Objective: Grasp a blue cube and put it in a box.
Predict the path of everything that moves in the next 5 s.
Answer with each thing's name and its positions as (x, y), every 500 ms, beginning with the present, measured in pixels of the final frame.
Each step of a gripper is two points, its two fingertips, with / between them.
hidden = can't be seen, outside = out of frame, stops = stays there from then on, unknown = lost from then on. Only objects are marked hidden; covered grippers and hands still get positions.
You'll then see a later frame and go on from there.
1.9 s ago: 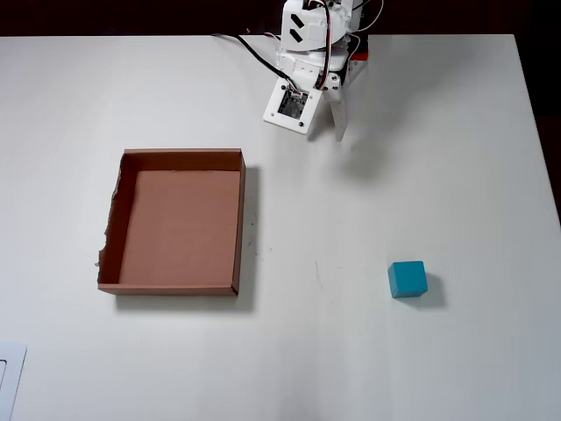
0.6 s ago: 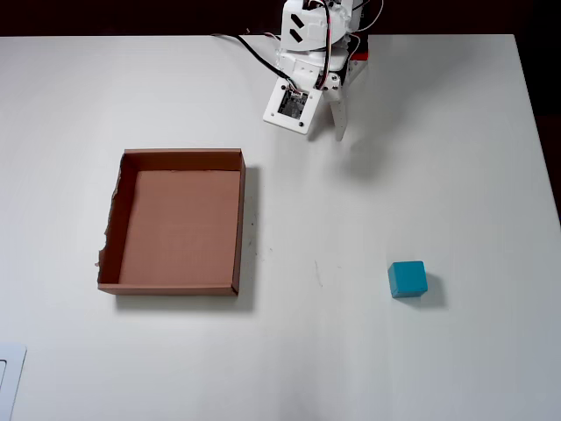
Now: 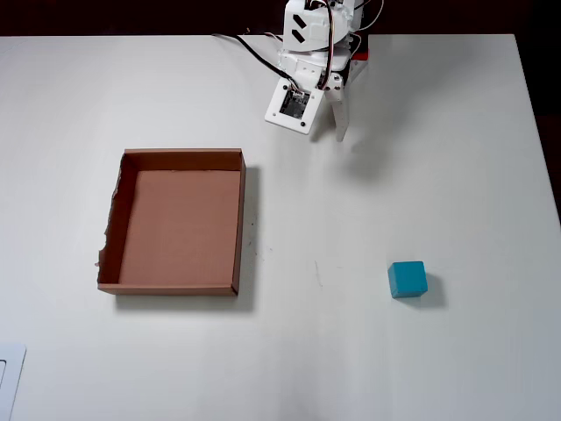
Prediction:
blue cube: (408, 279) (408, 279) (408, 279) (408, 279) (408, 279) (408, 279) (408, 279) (410, 280) (410, 280) (407, 280) (390, 276)
white robot gripper: (302, 132)/(340, 141) (318, 123)/(365, 127) (351, 188)/(400, 189) (365, 221)/(413, 221) (380, 255)/(426, 253) (385, 274)/(429, 272) (388, 281)/(430, 280) (392, 282)/(428, 283) (393, 282)/(427, 283) (389, 281)/(423, 284) (374, 276)/(408, 282)

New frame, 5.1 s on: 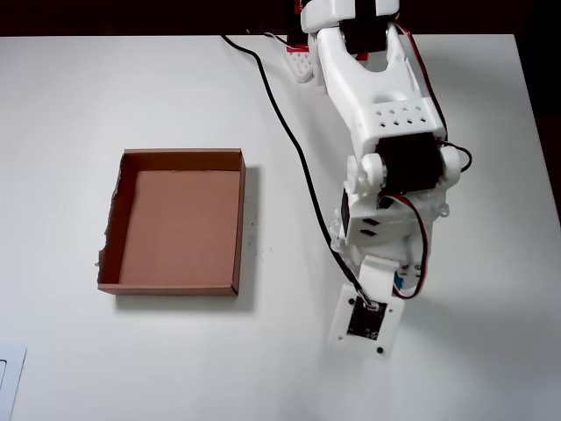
blue cube: (387, 275) (298, 250) (199, 207) (184, 201) (171, 198) (170, 204) (172, 206) stops
white robot gripper: (370, 275)/(405, 282) (283, 244)/(318, 260) (190, 198)/(209, 222) (178, 192)/(188, 217) (168, 189)/(172, 215) (168, 196)/(172, 222) (169, 198)/(174, 225) (167, 194)/(173, 222) (162, 180)/(169, 210) (156, 167)/(164, 198) (183, 130)/(207, 159)

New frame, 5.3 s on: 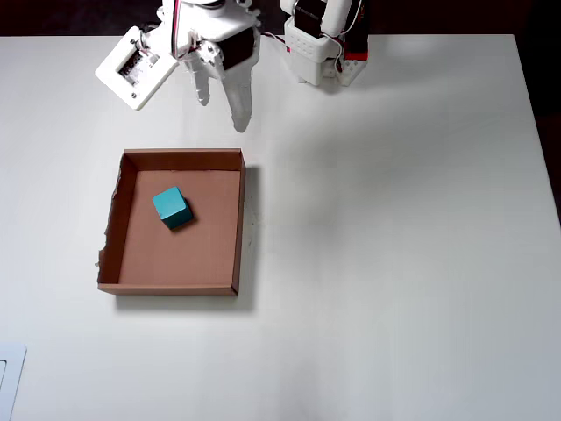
white robot gripper: (204, 105)/(240, 132) (255, 101)/(294, 123) (290, 105)/(330, 121) (301, 120)/(338, 130) (307, 131)/(341, 136) (309, 133)/(345, 138) (309, 133)/(349, 138) stops

